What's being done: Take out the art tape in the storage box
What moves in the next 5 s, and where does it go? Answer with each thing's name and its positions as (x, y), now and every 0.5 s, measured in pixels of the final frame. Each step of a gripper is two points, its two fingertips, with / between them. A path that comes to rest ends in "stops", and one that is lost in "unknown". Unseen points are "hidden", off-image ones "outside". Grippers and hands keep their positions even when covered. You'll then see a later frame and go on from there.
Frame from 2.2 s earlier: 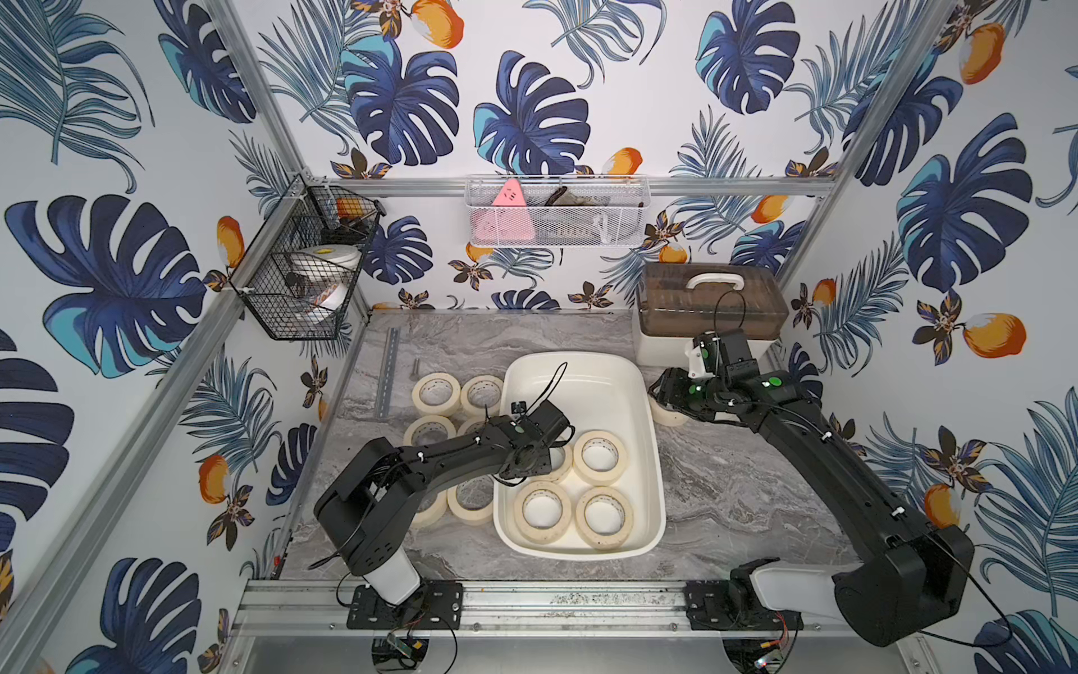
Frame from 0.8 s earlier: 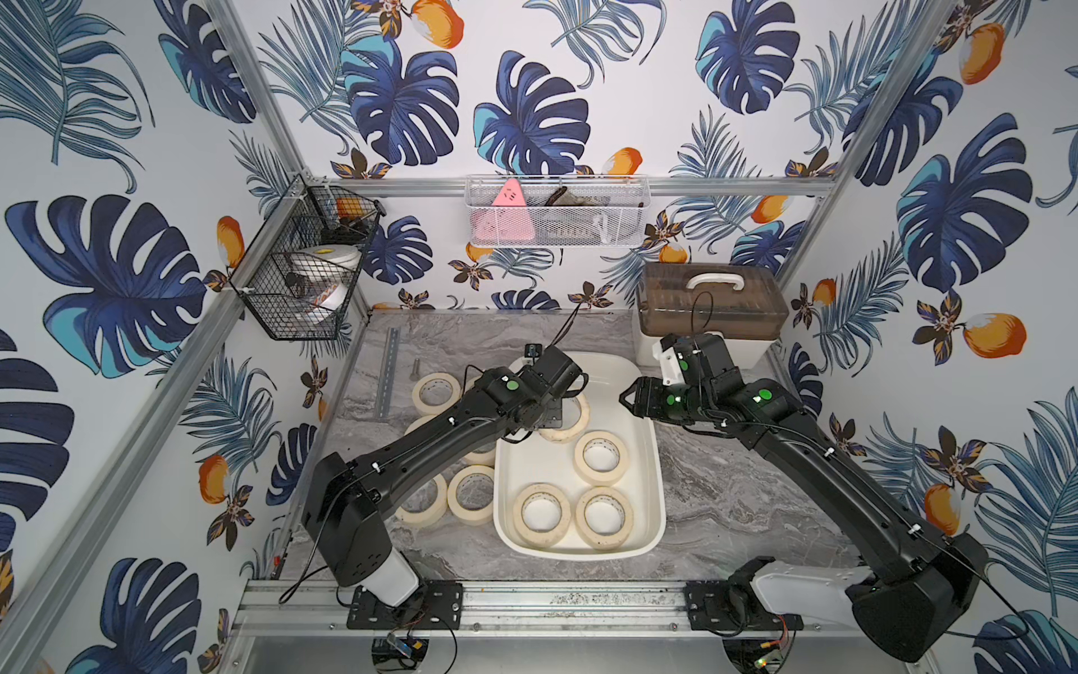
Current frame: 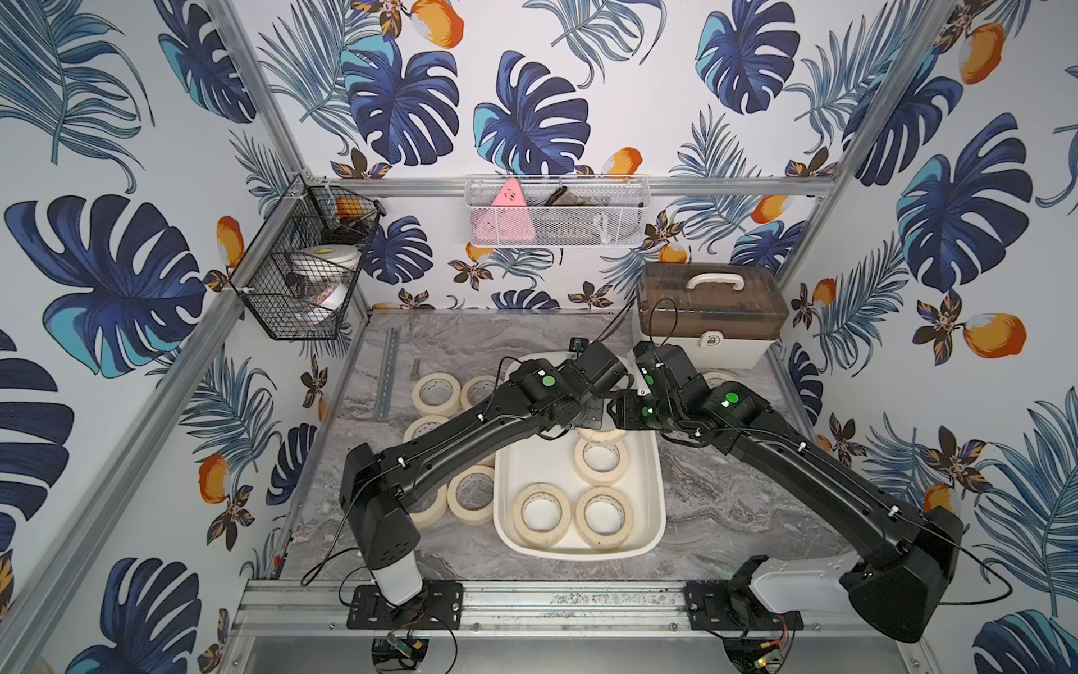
beige tape roll: (600, 415) (603, 415) (643, 416) (683, 418) (702, 425) (688, 440) (682, 439) stops
robot's left gripper: (574, 407)/(585, 408) (575, 408)/(586, 409) (564, 399)/(603, 402) (541, 402)/(584, 405) (532, 411)/(574, 413) (525, 415)/(567, 417) (523, 414)/(565, 415) (521, 414)/(564, 415) (532, 423)/(573, 425) (553, 446)/(589, 450) (565, 455)/(597, 460)
robot's right gripper: (608, 408)/(630, 408) (619, 408)/(628, 407) (626, 410)/(634, 410) (698, 401)/(707, 403) (726, 439)/(734, 442) (705, 447)/(712, 451) (698, 444)/(705, 447) (687, 430)/(708, 439) (687, 406)/(716, 418) stops

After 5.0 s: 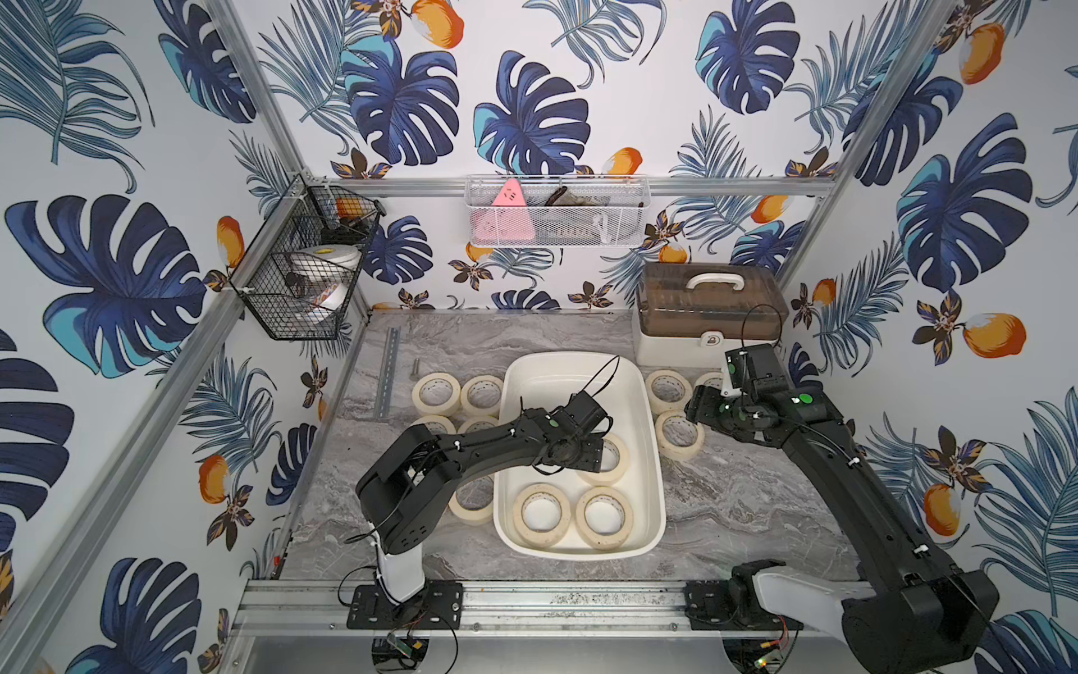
beige tape roll: (600, 455) (599, 455) (598, 453) (611, 437) (633, 432) (651, 428) (669, 425) (675, 416) (716, 419) (734, 432) (734, 438)
robot's left gripper: (565, 455)/(597, 460) (572, 456)/(590, 459) (573, 447)/(582, 448) (583, 428)/(593, 429) (609, 421)/(619, 424) (627, 416)/(637, 419) (625, 411)/(650, 416) (602, 405)/(645, 414) (582, 411)/(625, 420) (573, 416)/(616, 425) (566, 419)/(609, 427)
robot's right gripper: (686, 408)/(718, 420) (686, 414)/(718, 426) (686, 414)/(717, 426) (668, 416)/(696, 426) (653, 415)/(683, 422) (665, 417)/(688, 421) (676, 421)/(686, 422) (690, 418)/(701, 420) (736, 427)/(745, 433) (757, 451)/(764, 459) (745, 454)/(752, 461)

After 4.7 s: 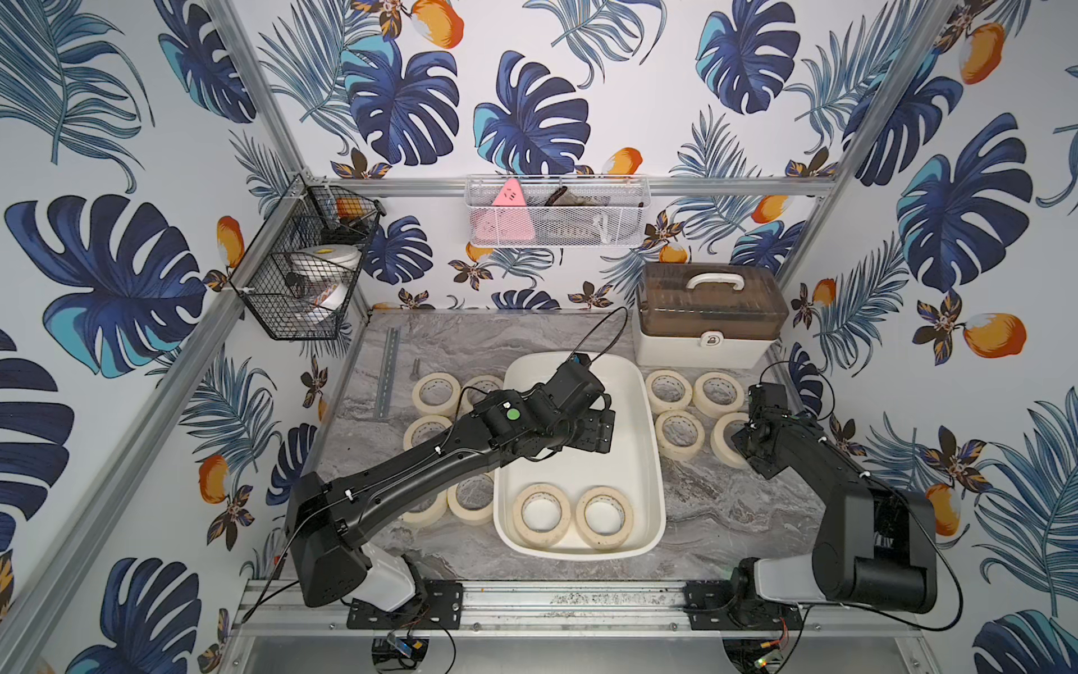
beige tape roll: (541, 512) (541, 512) (541, 512) (541, 512) (541, 513) (541, 514) (541, 508) (543, 492) (546, 475) (578, 457) (619, 451)
robot's left gripper: (569, 419)/(612, 427) (563, 418)/(607, 427) (559, 420)/(602, 428) (552, 428)/(594, 438) (535, 459)/(571, 476) (523, 488)/(551, 506) (519, 486)/(543, 504) (524, 483)/(533, 489) (520, 457)/(530, 461) (546, 444)/(556, 447) (594, 437)/(604, 440)
robot's right gripper: (753, 454)/(760, 462) (741, 451)/(747, 458) (731, 436)/(746, 452) (736, 410)/(755, 428) (723, 393)/(743, 413) (713, 393)/(734, 413) (709, 396)/(731, 416) (706, 399)/(729, 419) (674, 405)/(699, 419) (648, 419)/(675, 429) (636, 431)/(665, 437)

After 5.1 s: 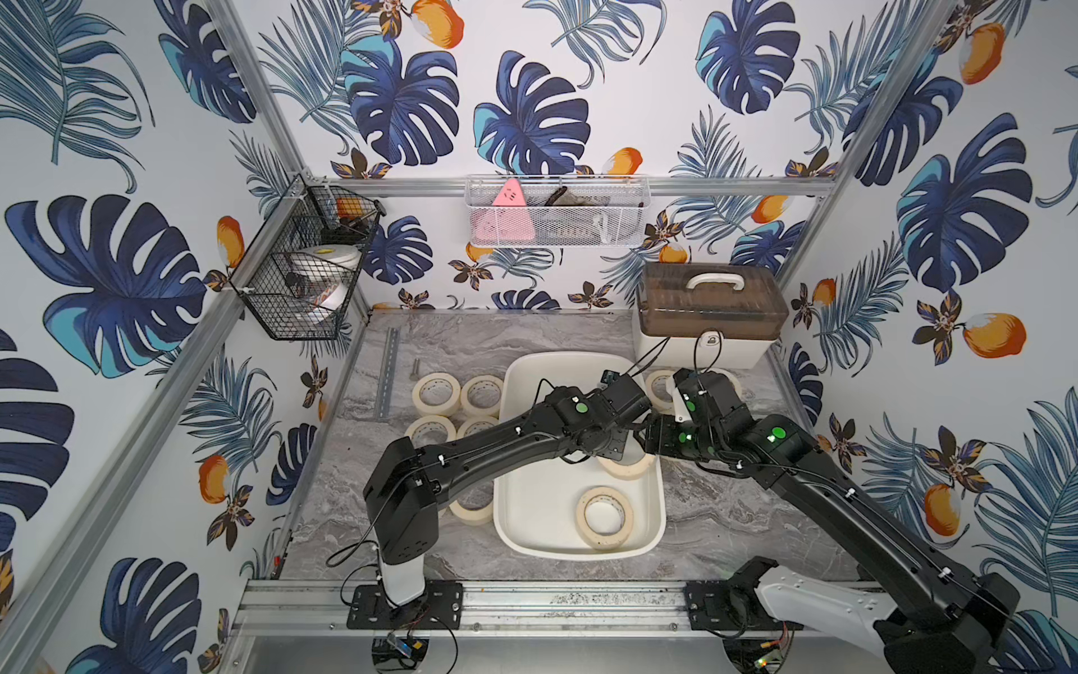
beige tape roll: (627, 450) (627, 453) (625, 452) (624, 449) (624, 446) (642, 439) (686, 449) (703, 474) (694, 481) stops
robot's left gripper: (598, 437)/(608, 439) (598, 442)/(608, 445) (598, 441)/(608, 444) (593, 436)/(603, 437) (598, 434)/(608, 435) (584, 416)/(621, 423) (556, 404)/(600, 413) (550, 418)/(593, 427) (545, 424)/(588, 433) (540, 425)/(584, 434) (537, 434)/(580, 444)
robot's right gripper: (634, 434)/(663, 438) (637, 431)/(663, 432) (639, 435)/(667, 437) (635, 443)/(664, 445) (644, 442)/(652, 443) (647, 436)/(656, 437) (722, 452)/(732, 457) (719, 493)/(728, 499) (708, 497)/(716, 503) (701, 489)/(715, 498) (701, 451)/(726, 468)

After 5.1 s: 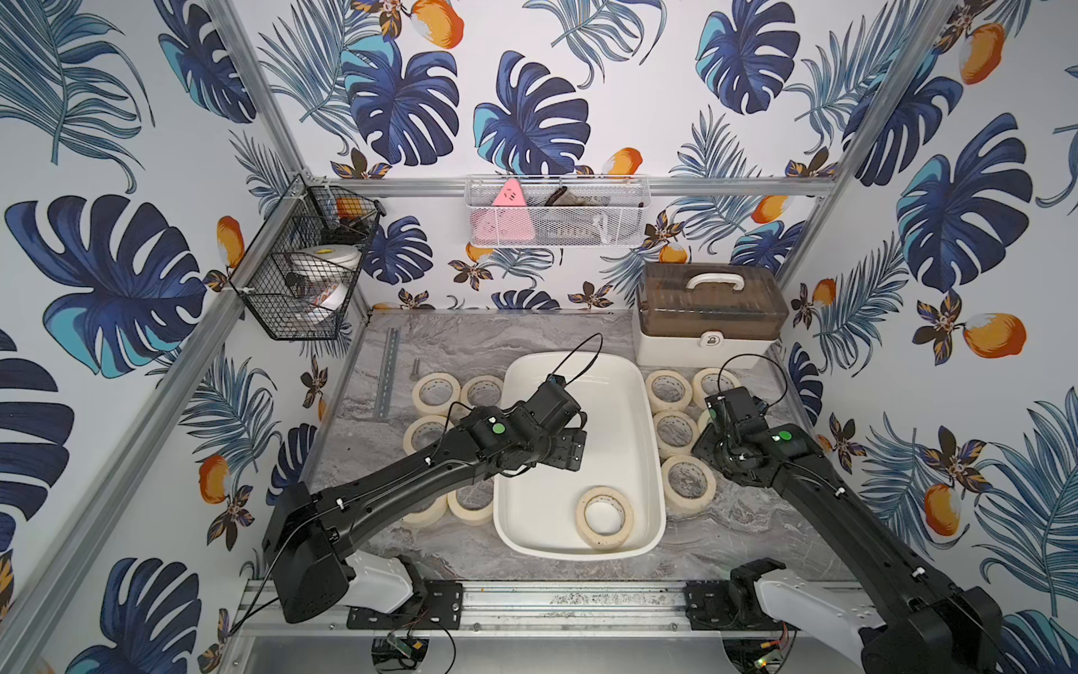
beige tape roll: (603, 516) (603, 516) (603, 516) (601, 505) (598, 485) (620, 463) (625, 465) (627, 463) (644, 453) (683, 442) (733, 448)
robot's left gripper: (538, 436)/(580, 447) (551, 468)/(588, 483) (571, 498)/(599, 514) (579, 497)/(585, 501) (572, 471)/(581, 474) (591, 455)/(601, 456) (600, 459)/(609, 459) (600, 457)/(610, 457) (597, 448)/(631, 451) (564, 424)/(614, 434) (539, 428)/(587, 438)
robot's right gripper: (702, 446)/(729, 463) (702, 426)/(736, 443) (702, 432)/(737, 449) (703, 434)/(738, 450) (686, 436)/(720, 449) (653, 451)/(686, 457) (642, 458)/(672, 460) (643, 453)/(653, 454) (658, 444)/(666, 445) (709, 438)/(718, 440) (762, 454)/(771, 461)

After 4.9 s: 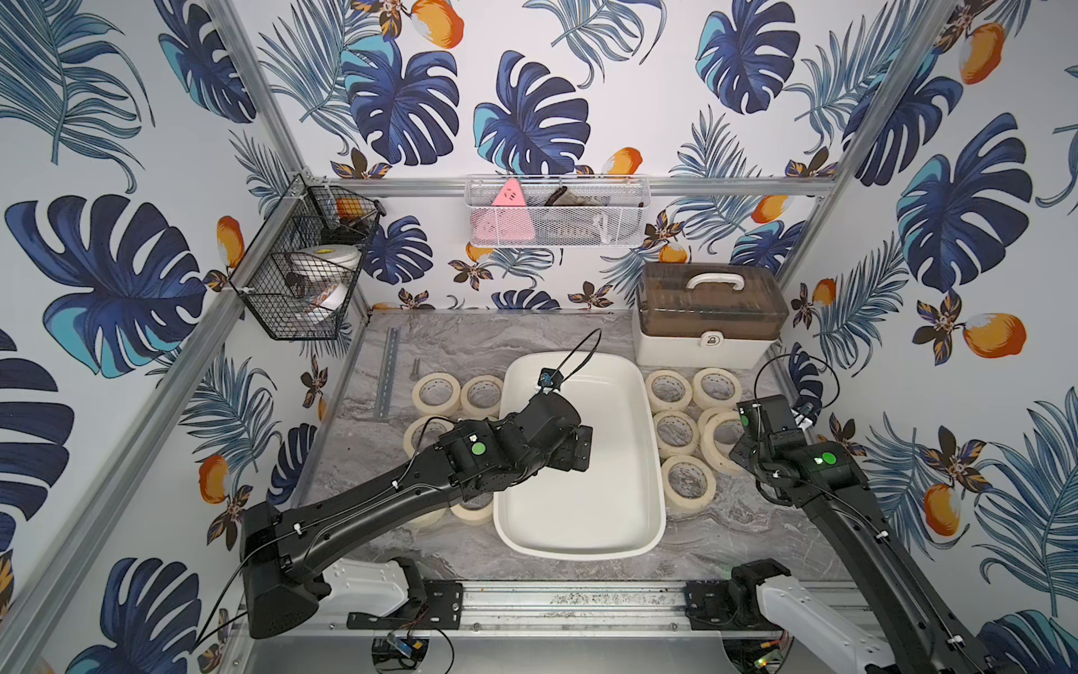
beige tape roll: (729, 443) (755, 478) (758, 495) (747, 500) (738, 492) stops
robot's left gripper: (540, 427)/(589, 437) (532, 434)/(580, 444) (528, 440)/(576, 449) (525, 443)/(573, 452) (523, 445)/(570, 453) (522, 444)/(570, 453) (517, 418)/(566, 426) (462, 380)/(510, 384) (410, 402)/(454, 398) (407, 412)/(449, 406) (426, 414)/(466, 414)
robot's right gripper: (756, 451)/(765, 457) (792, 490)/(799, 499) (780, 515)/(786, 524) (765, 514)/(771, 523) (754, 505)/(759, 513) (746, 482)/(762, 504) (742, 438)/(781, 475) (726, 393)/(771, 417) (716, 406)/(760, 423) (700, 408)/(742, 421) (684, 408)/(725, 415)

